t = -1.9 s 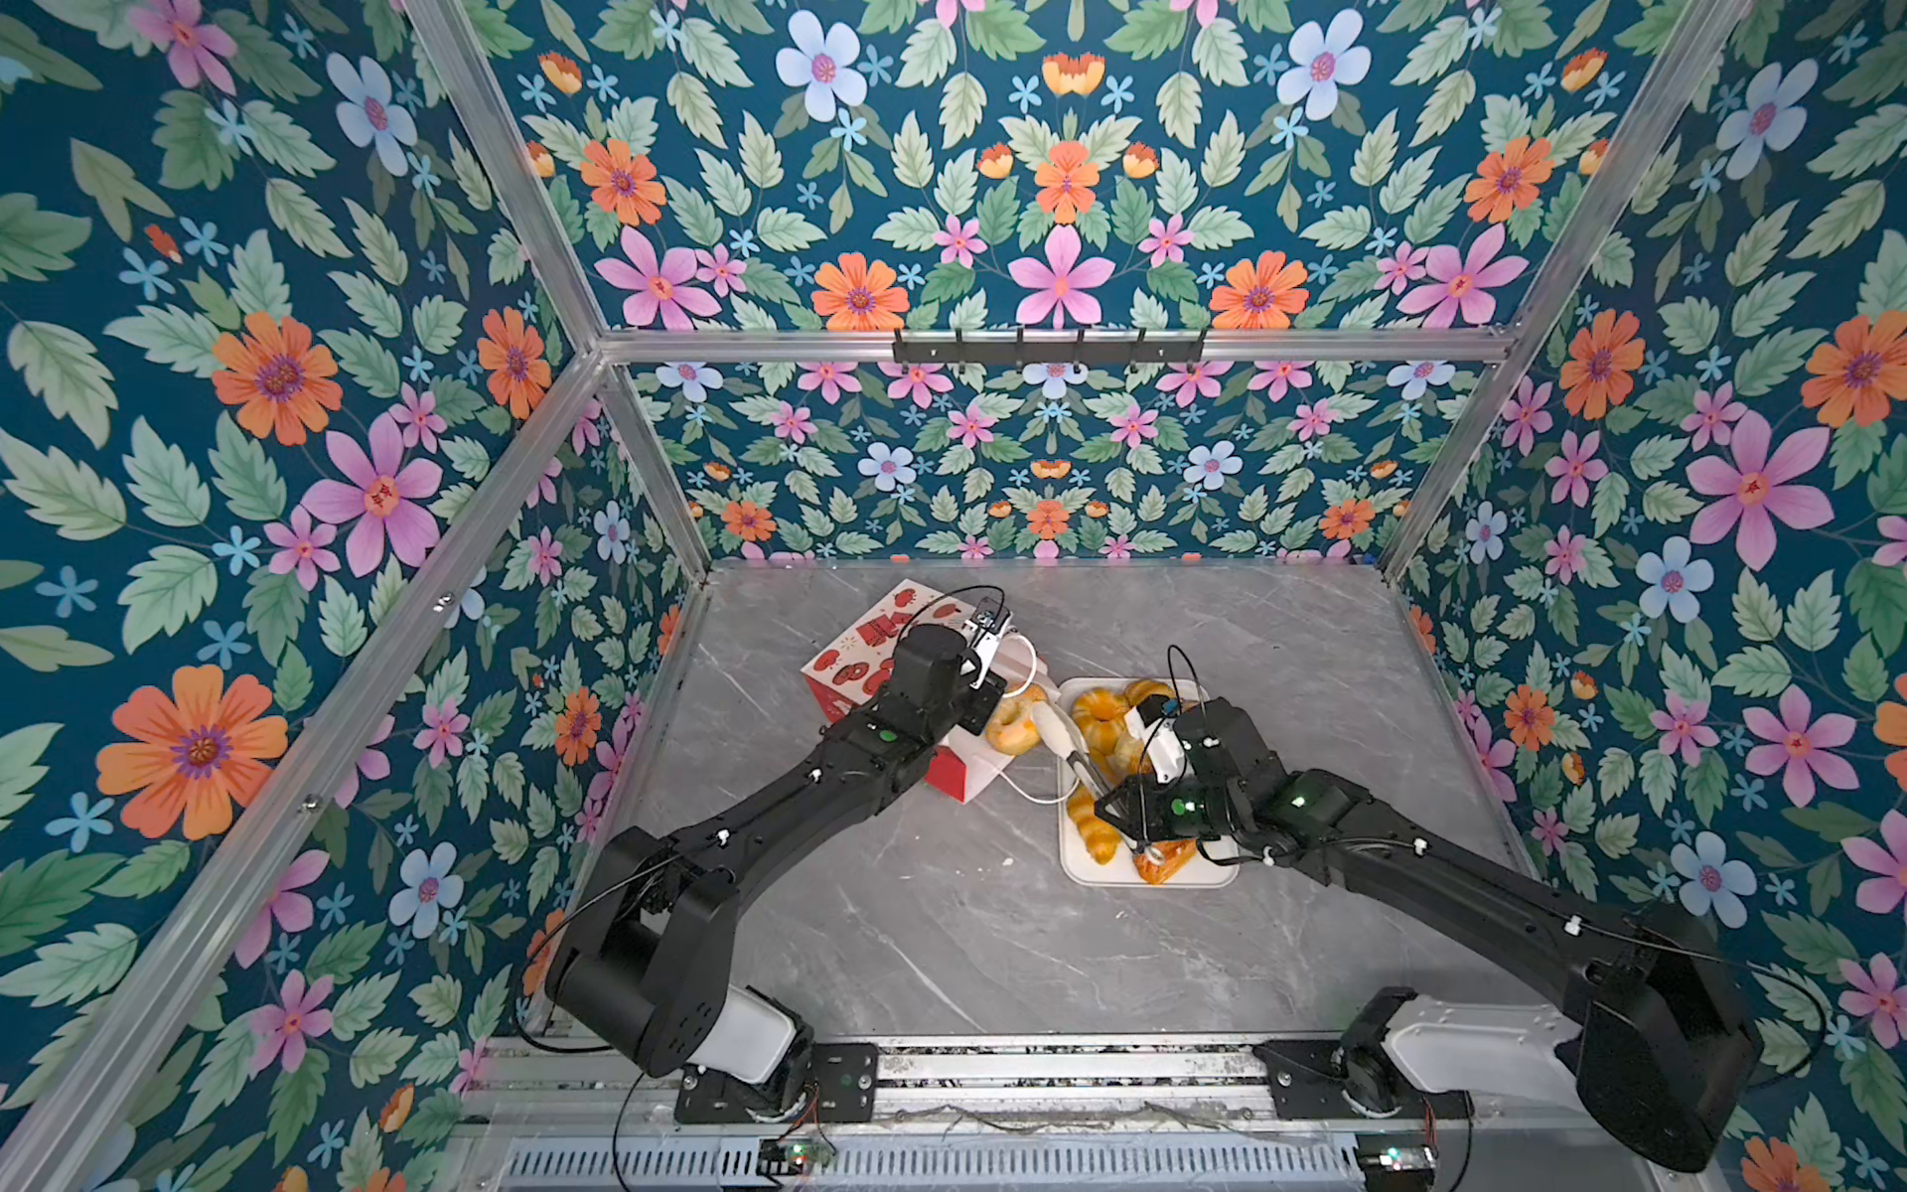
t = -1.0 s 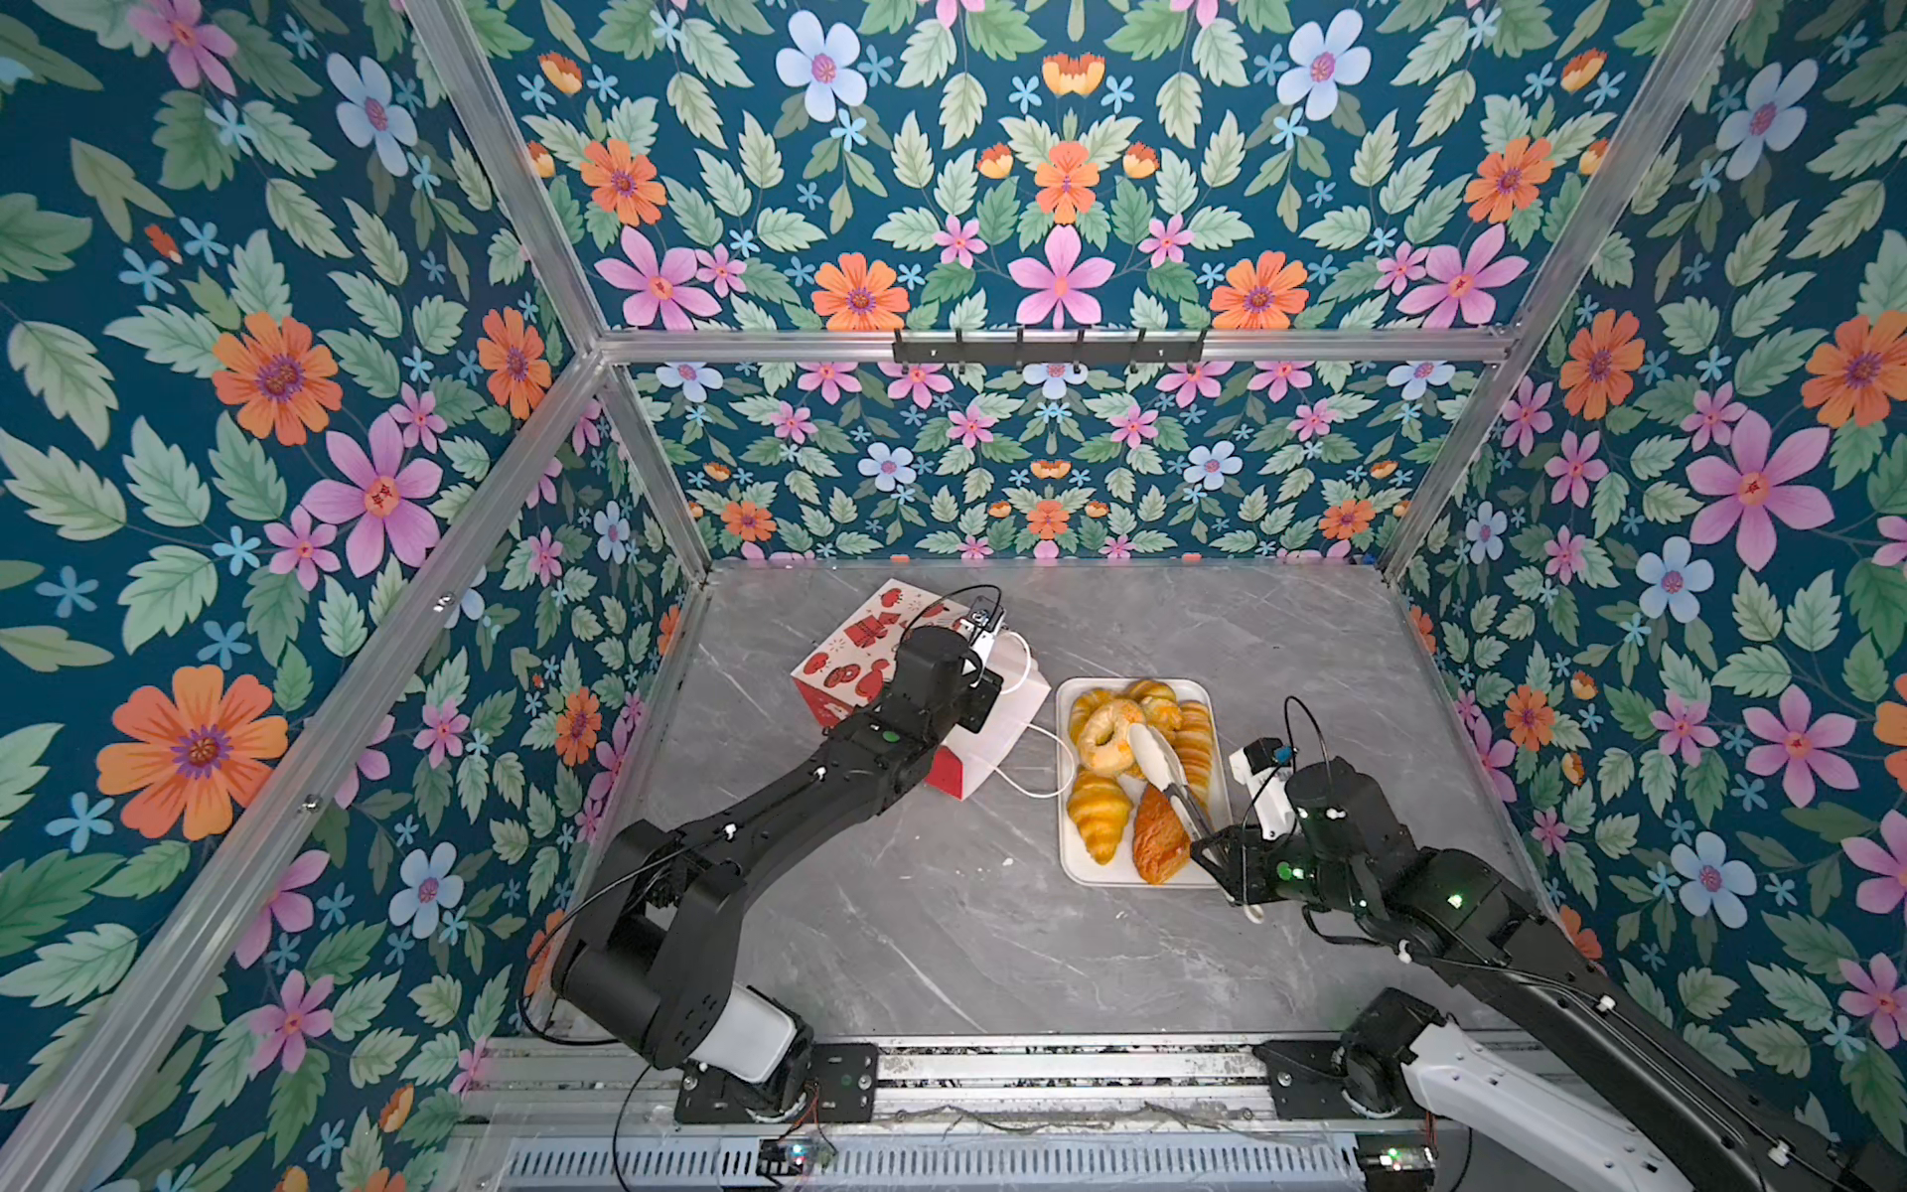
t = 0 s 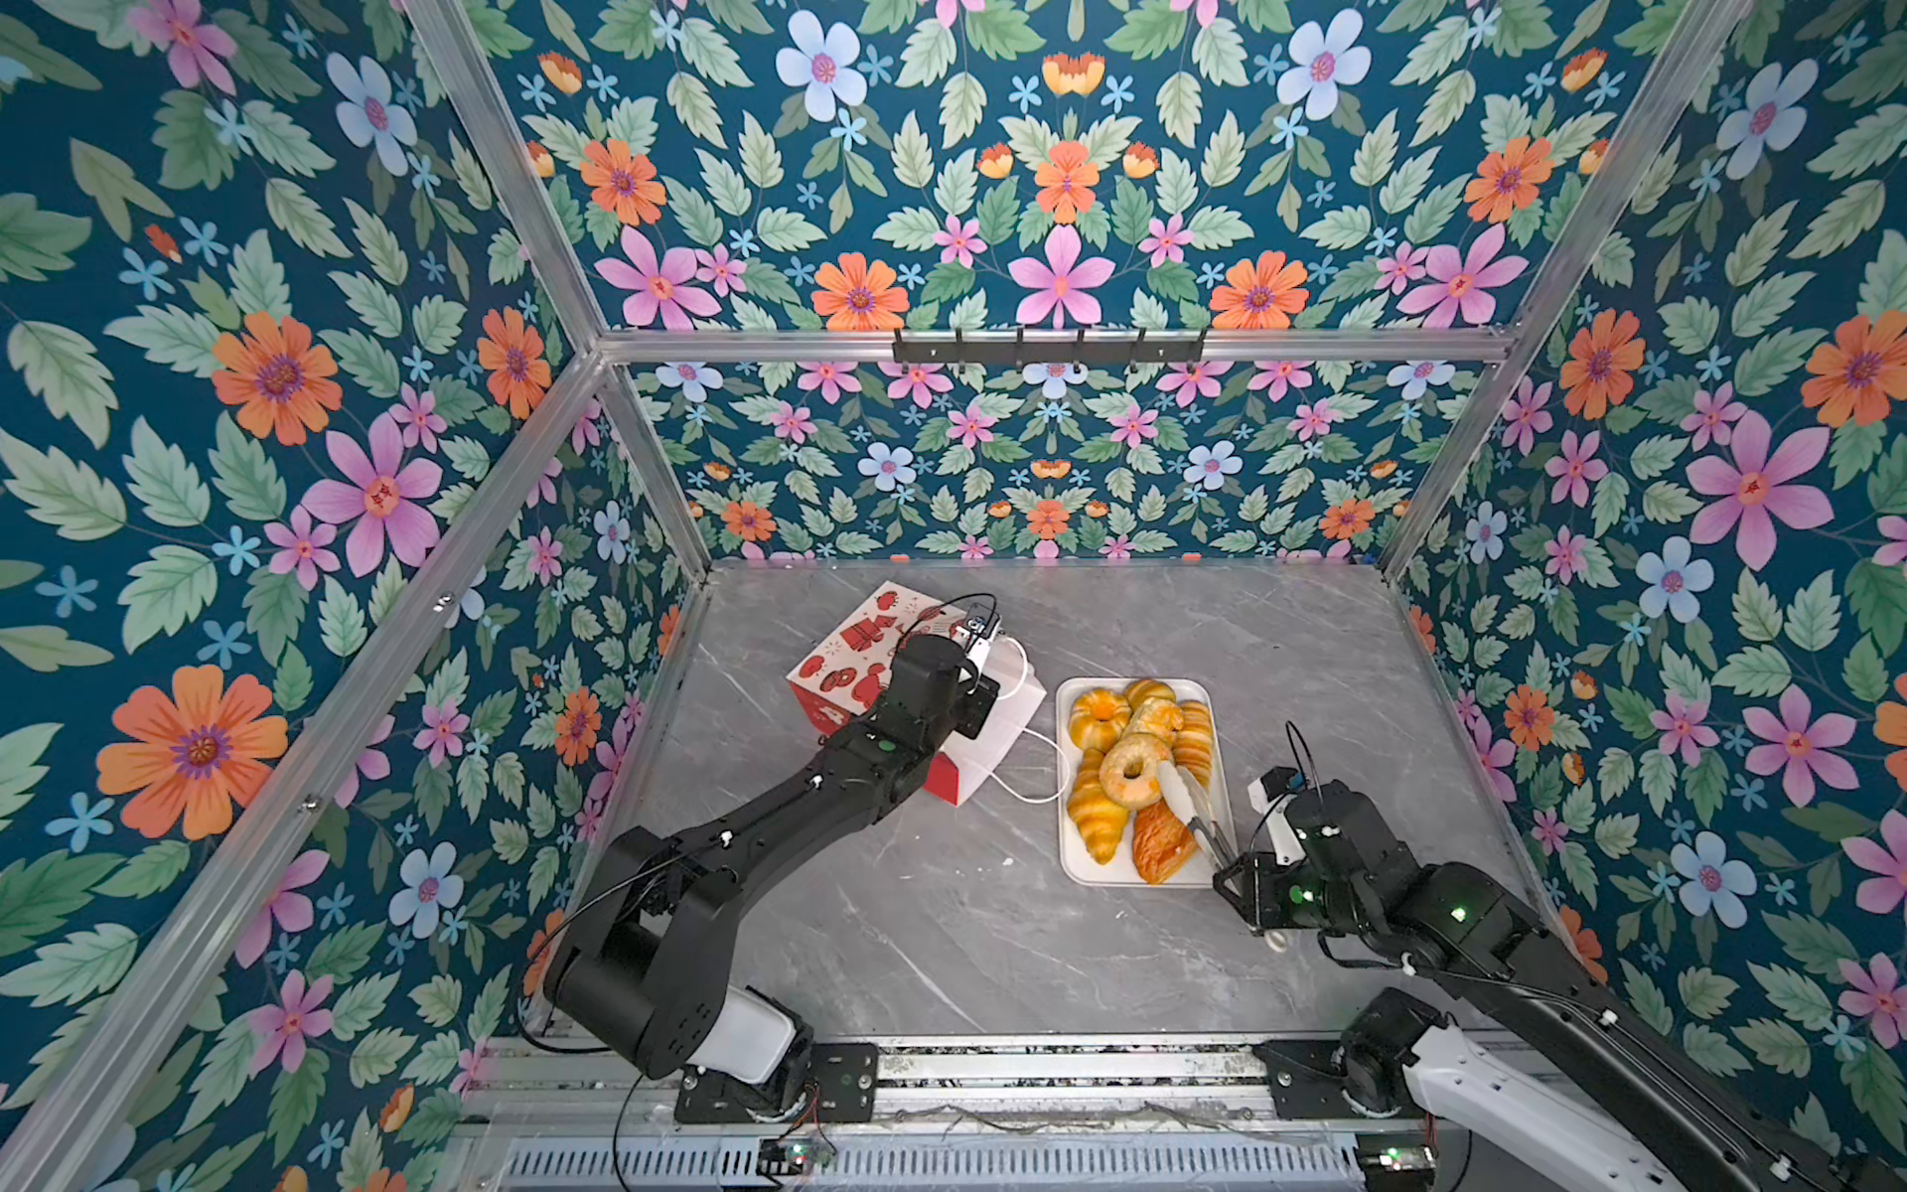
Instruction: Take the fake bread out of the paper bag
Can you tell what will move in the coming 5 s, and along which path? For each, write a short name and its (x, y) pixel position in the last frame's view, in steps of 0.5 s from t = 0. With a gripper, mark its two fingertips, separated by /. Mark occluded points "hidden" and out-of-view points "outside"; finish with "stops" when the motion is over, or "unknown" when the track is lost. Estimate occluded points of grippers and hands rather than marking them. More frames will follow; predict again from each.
red and white paper bag: (915, 688) (925, 684) (935, 680) (945, 676) (968, 668) (987, 670) (1006, 671) (1025, 673) (1009, 670) (985, 677) (948, 701)
metal tongs with white tips: (1213, 843) (1249, 806) (1286, 768) (1323, 730) stops
left gripper: (986, 676)/(995, 685) (980, 665)/(989, 673) (974, 653)/(983, 662) (968, 641)/(977, 650) (962, 635)/(971, 644) (967, 628)/(976, 637) (972, 621)/(981, 630) (977, 614)/(986, 623) (957, 606)/(967, 615) (958, 586)/(970, 595) (950, 585)/(962, 594)
right gripper: (1213, 879)/(1236, 858) (1242, 833)/(1269, 819) (1272, 788)/(1302, 781) (1302, 742)/(1335, 742) (1305, 748)/(1341, 748) (1299, 747)/(1344, 750) (1293, 746)/(1347, 752) stops

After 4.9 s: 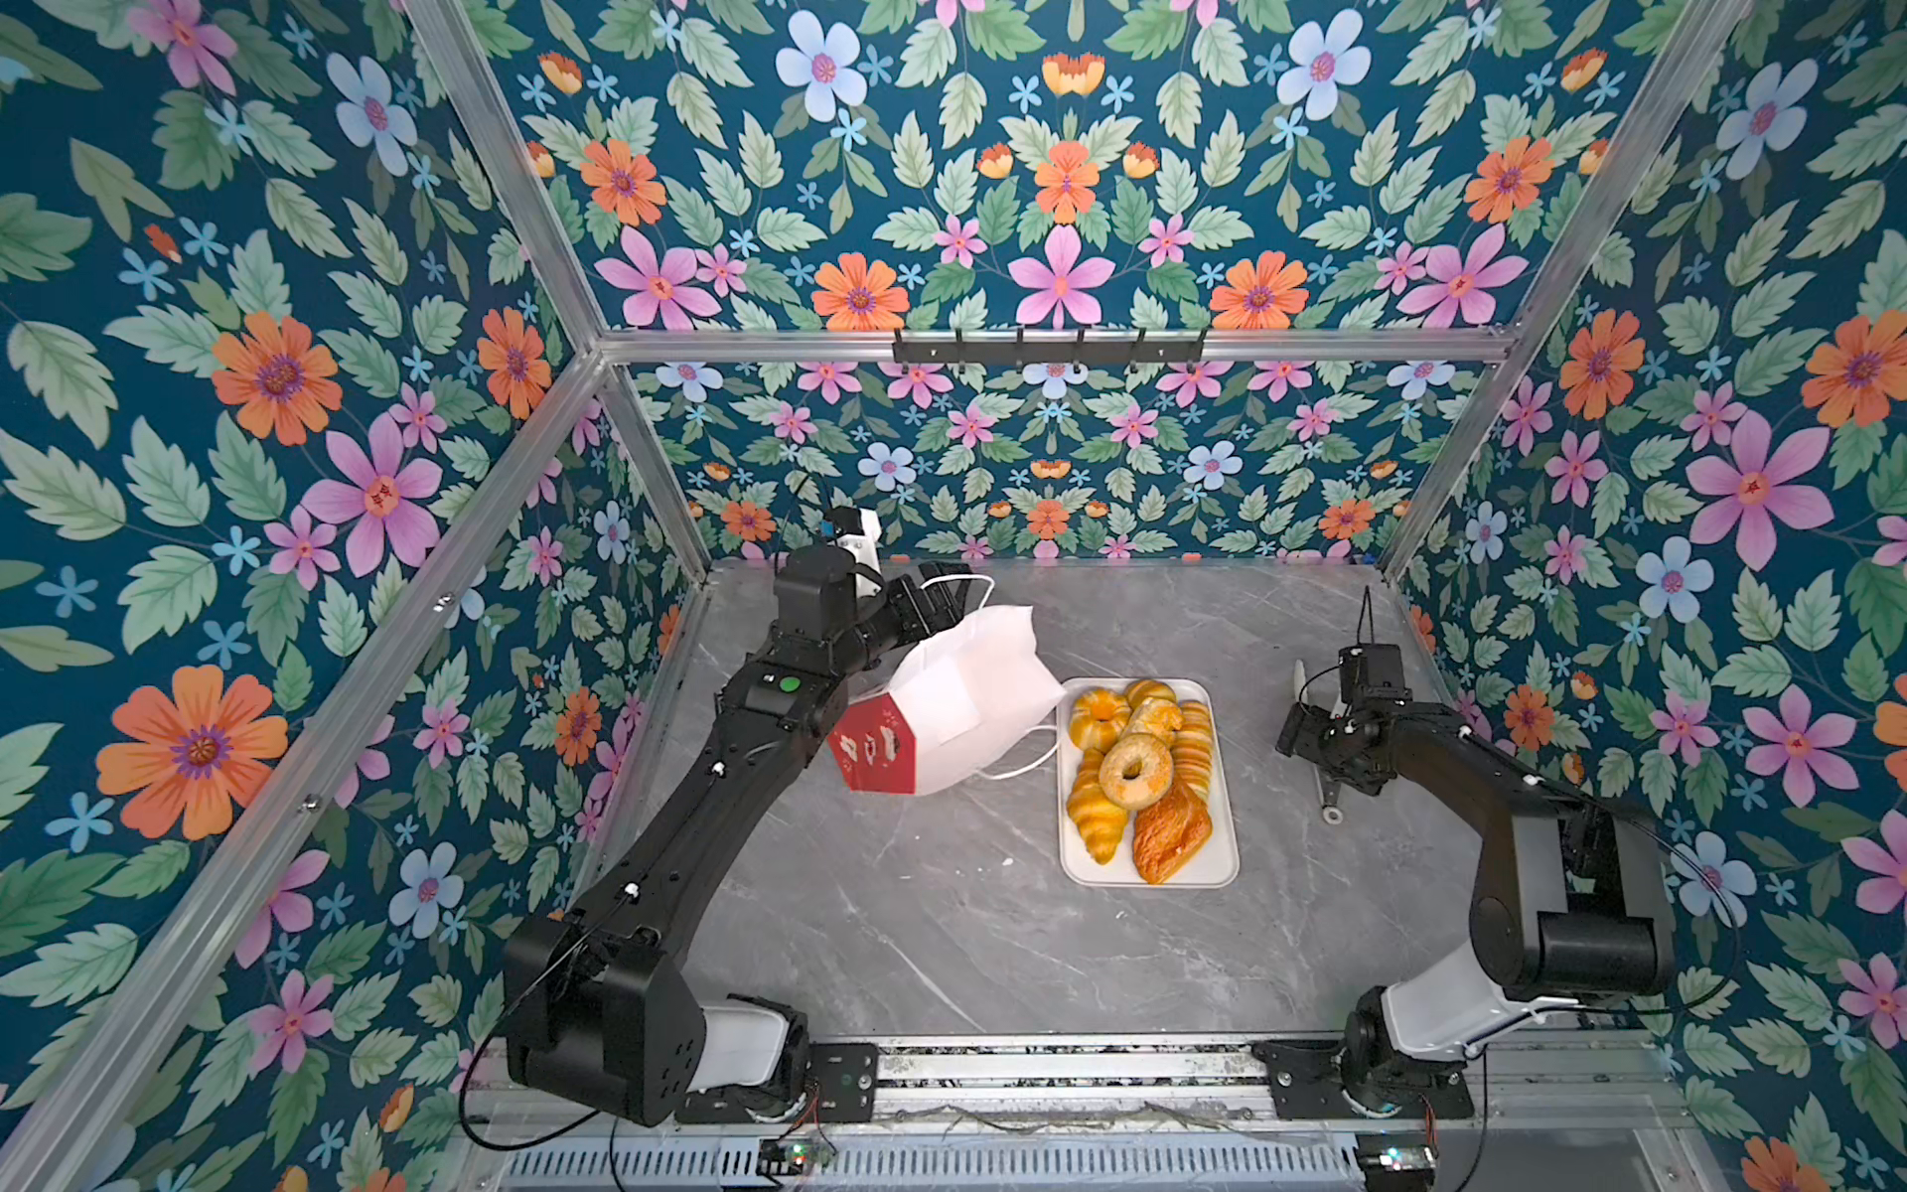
left gripper: (953, 584)/(965, 593) (936, 590)/(948, 599) (936, 590)/(948, 599) (936, 590)/(948, 599) (936, 590)/(948, 599) (943, 597)/(955, 606) (953, 600)/(964, 612) (962, 602)/(974, 617) (942, 596)/(945, 641) (852, 590)/(867, 656) (858, 605)/(873, 673)
right gripper: (1287, 745)/(1350, 754) (1254, 736)/(1299, 748) (1134, 687)/(1176, 672) (1013, 639)/(1053, 596) (962, 623)/(992, 578) (980, 600)/(977, 571) (993, 595)/(984, 574) (1004, 593)/(995, 581) (971, 587)/(965, 575) (962, 584)/(953, 572) (942, 569)/(933, 557)

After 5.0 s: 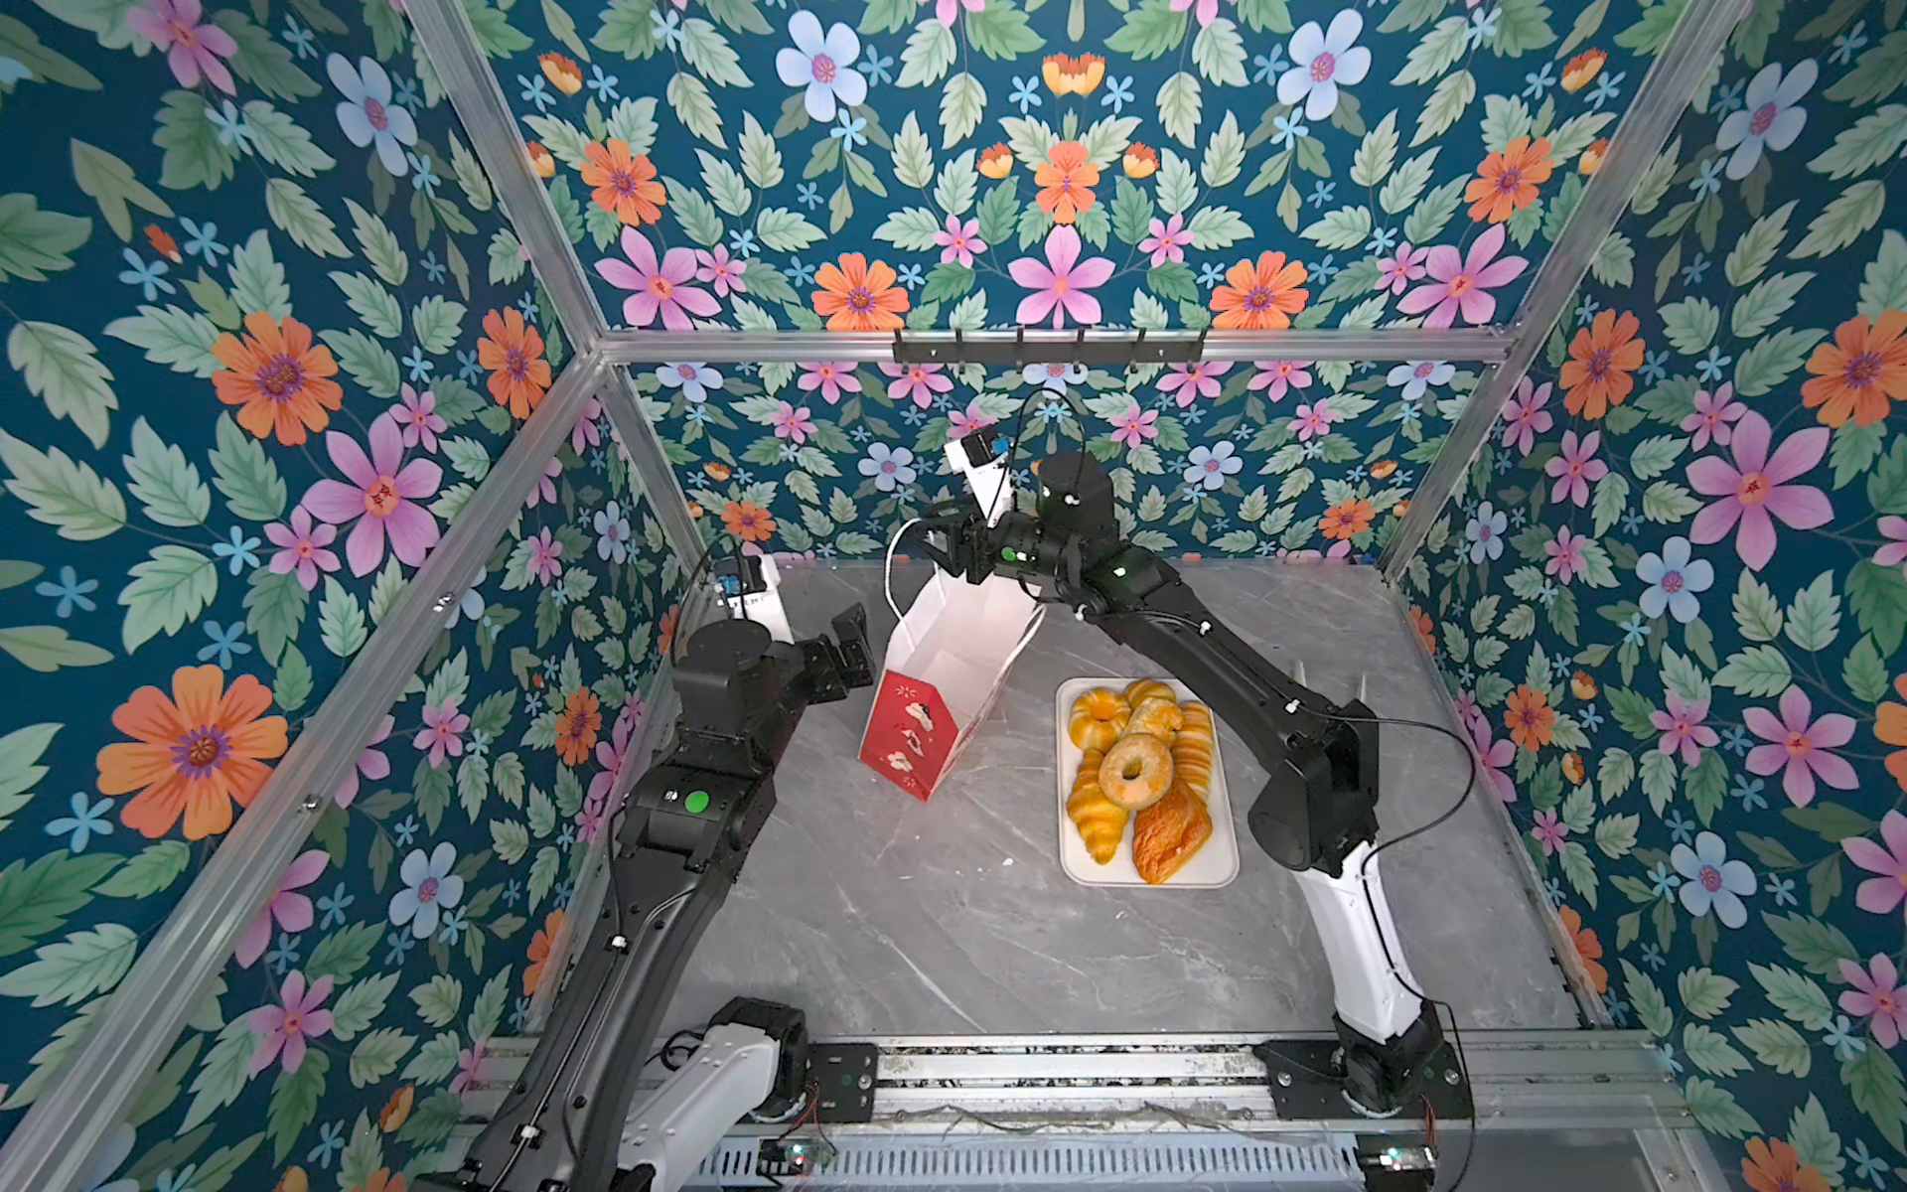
red and white paper bag: (945, 676) (921, 650) (924, 653) (912, 647) (899, 640) stops
left gripper: (858, 605)/(873, 673) (867, 611)/(882, 679) (882, 587)/(897, 644) (873, 581)/(888, 638) (848, 578)/(867, 635) (814, 586)/(846, 633) (683, 691)/(775, 662) (718, 754)/(813, 721) (736, 736)/(828, 718) stops
right gripper: (942, 569)/(933, 557) (927, 551)/(918, 539) (930, 560)/(921, 545) (909, 551)/(927, 530) (941, 566)/(967, 540) (990, 577)/(1016, 549) (1129, 661)/(1174, 641) (1275, 757)/(1355, 745) (1308, 766)/(1391, 754) (1305, 748)/(1388, 736) (1293, 733)/(1377, 724)

